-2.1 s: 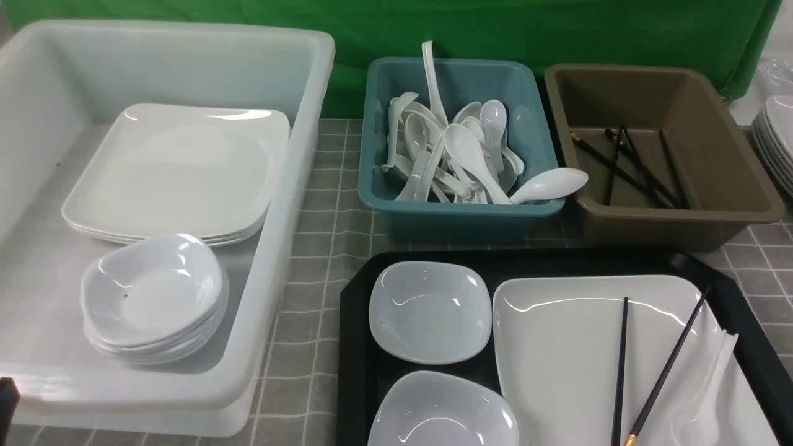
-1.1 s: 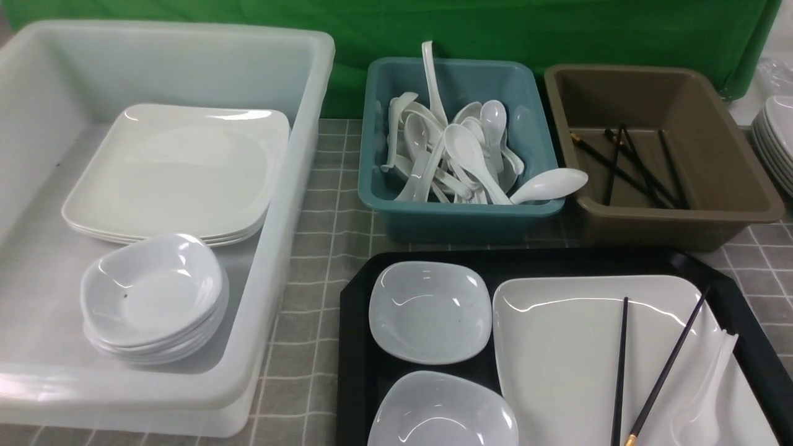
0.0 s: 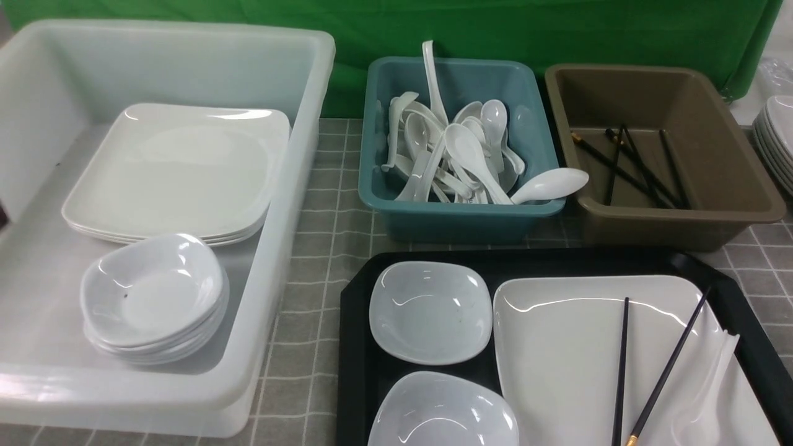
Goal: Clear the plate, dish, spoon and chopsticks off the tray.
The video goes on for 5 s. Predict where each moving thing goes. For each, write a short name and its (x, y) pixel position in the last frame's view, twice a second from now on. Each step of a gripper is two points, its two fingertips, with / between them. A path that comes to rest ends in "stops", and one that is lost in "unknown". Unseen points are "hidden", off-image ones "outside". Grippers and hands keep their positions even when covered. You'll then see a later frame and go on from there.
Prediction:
white soup spoon: (706, 399) (706, 399) (706, 399) (706, 399) (706, 399) (715, 400) (735, 389) (717, 316) (582, 155) (467, 138) (436, 168)
robot's left gripper: outside (156, 294)/(156, 294) (175, 330)/(176, 330) (257, 351)/(258, 351) (328, 315)/(328, 315) (329, 342)/(329, 342) (329, 342)/(329, 342) (346, 304)/(346, 304) (358, 75)/(358, 75) (320, 84)/(320, 84) (302, 211)/(302, 211)
robot's right gripper: outside (765, 399)/(790, 400) (676, 362)/(744, 355) (718, 362)/(784, 367) (692, 387)/(753, 394) (691, 395)/(731, 400) (707, 394)/(729, 397) (728, 330)/(751, 332) (561, 106)/(578, 110) (478, 64)/(512, 74) (676, 129)/(678, 129)

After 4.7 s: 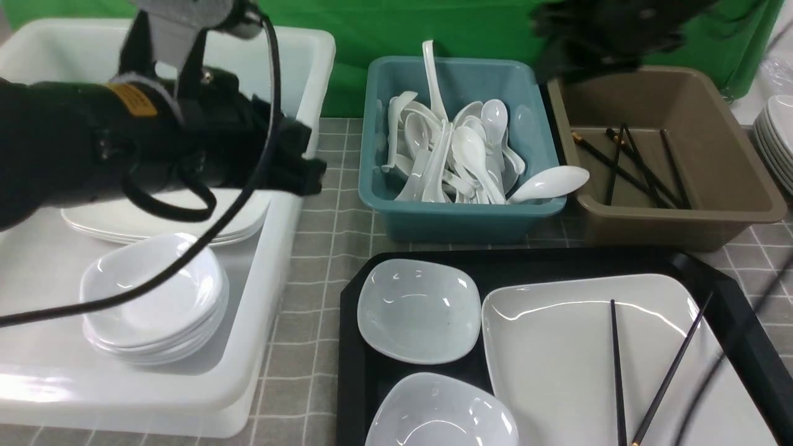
black chopstick: (617, 378) (617, 378) (617, 378) (617, 377) (617, 364) (631, 317) (672, 183) (689, 73) (634, 115) (589, 166) (589, 166)
black chopstick: (670, 374) (670, 374) (670, 374) (660, 374) (623, 369) (642, 337) (680, 208) (693, 90) (654, 120) (638, 171) (638, 171)
robot's left gripper: (305, 136)/(305, 136) (300, 229)/(300, 229) (300, 226)/(300, 226) (298, 227)/(298, 227) (298, 227)/(298, 227) (298, 228)/(298, 228) (412, 121)/(413, 121) (491, 74)/(491, 74) (470, 162)/(470, 162) (405, 315)/(405, 315) (396, 374)/(409, 387)
robot's right gripper: (542, 74)/(568, 77) (690, 272)/(700, 272) (610, 404)/(683, 408) (605, 441)/(663, 440) (630, 441)/(638, 441) (654, 429)/(663, 428) (691, 231)/(700, 232) (673, 95)/(680, 97) (640, 114)/(669, 124) (724, 160)/(727, 160) (716, 345)/(718, 343)

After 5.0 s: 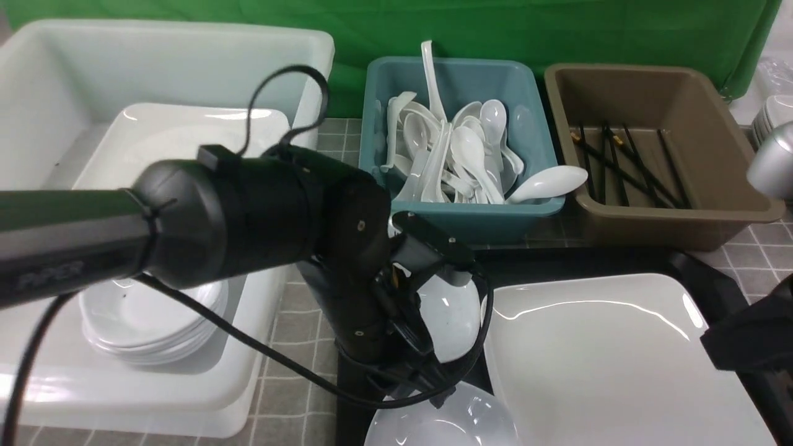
small white dish: (441, 425) (439, 426) (430, 422) (373, 390) (244, 314) (114, 239) (135, 266) (151, 288) stops
robot's left gripper: (396, 374)/(409, 387) (395, 388)/(427, 416) (394, 416)/(410, 428) (397, 355)/(400, 358) (189, 185)/(192, 185) (49, 248)/(53, 246) (55, 286)/(90, 270) (146, 189)/(150, 188) (413, 340)/(425, 349) (410, 328)/(441, 364) (409, 302)/(441, 334)
robot's right gripper: (716, 345)/(718, 343) (711, 356)/(714, 354) (705, 342)/(708, 340) (698, 322)/(701, 319) (580, 194)/(583, 191) (288, 184)/(291, 181) (288, 189)/(291, 185) (591, 110)/(595, 107) (738, 251)/(742, 249) (783, 278)/(788, 275) (783, 279)/(787, 277)

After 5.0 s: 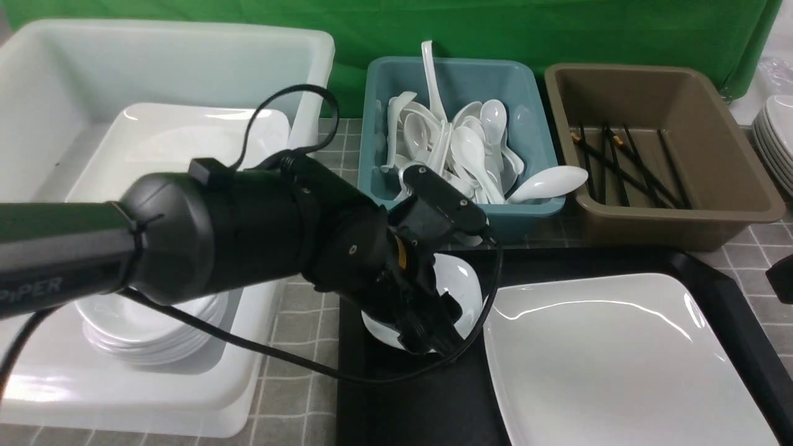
small white dish: (421, 302) (421, 300) (415, 292) (409, 285) (305, 277) (201, 269) (140, 267) (142, 274) (144, 282) stops
white square plate: (621, 375) (621, 375) (620, 375) (618, 375) (618, 375) (618, 375) (618, 375) (618, 375) (618, 375) (618, 375) (603, 358)
robot's left gripper: (409, 302)/(441, 334) (442, 325)/(468, 361) (435, 326)/(455, 358) (446, 316)/(450, 321) (320, 141)/(324, 143) (128, 222)/(133, 222) (158, 240)/(196, 245) (153, 175)/(196, 179) (406, 301)/(408, 302) (464, 288)/(504, 304) (484, 311)/(515, 321)
robot's right gripper: (783, 279)/(787, 277) (782, 278)/(786, 276) (782, 278)/(786, 276) (775, 282)/(779, 280) (660, 240)/(663, 238) (390, 214)/(393, 212) (365, 203)/(368, 201) (470, 171)/(473, 168) (721, 208)/(724, 207) outside outside

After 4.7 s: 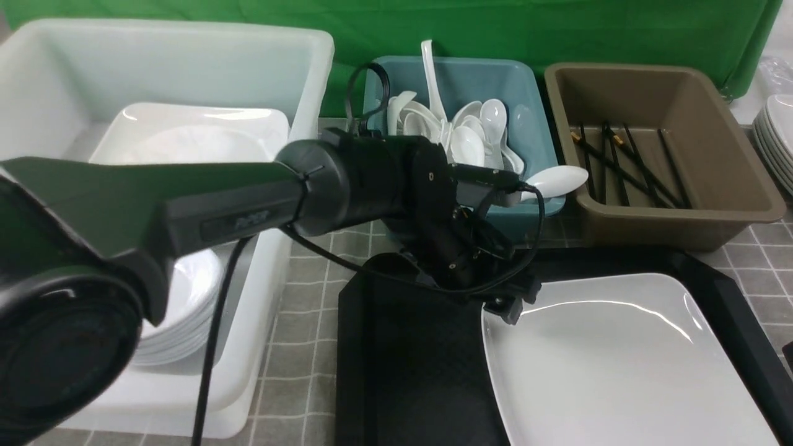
white square plate: (618, 375) (593, 346) (568, 317) (471, 210) (265, 57) (134, 66) (137, 127) (161, 149) (177, 165) stops
robot's left gripper: (475, 299)/(518, 313) (498, 312)/(508, 315) (508, 244)/(511, 245) (395, 50)/(398, 50) outside outside (30, 130)/(32, 127) (42, 170)/(57, 155) (34, 185)/(68, 164) (237, 20)/(237, 20) (87, 279)/(87, 279)
robot's right gripper: outside (792, 347)/outside (787, 335)/(791, 334) outside (708, 150)/(711, 149) (437, 84)/(439, 83) (288, 125)/(291, 123) (285, 128)/(288, 126) (301, 141)/(304, 140) outside outside

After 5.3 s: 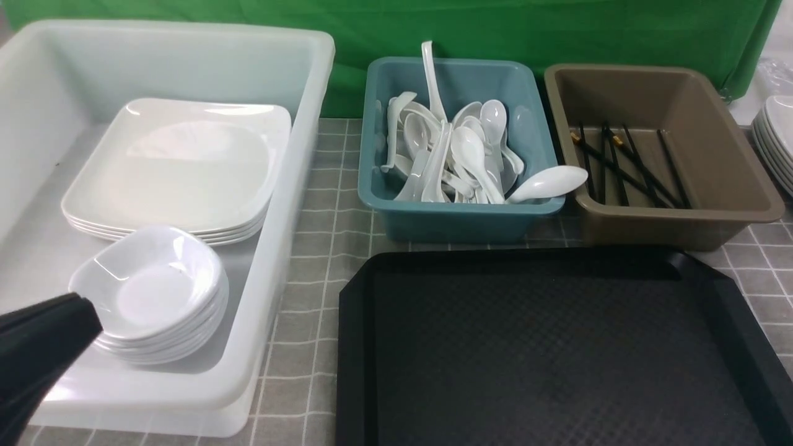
robot's left gripper: (84, 312)/(84, 312) (65, 294)/(65, 295) (35, 286)/(35, 286) outside (7, 391)/(8, 391) stops

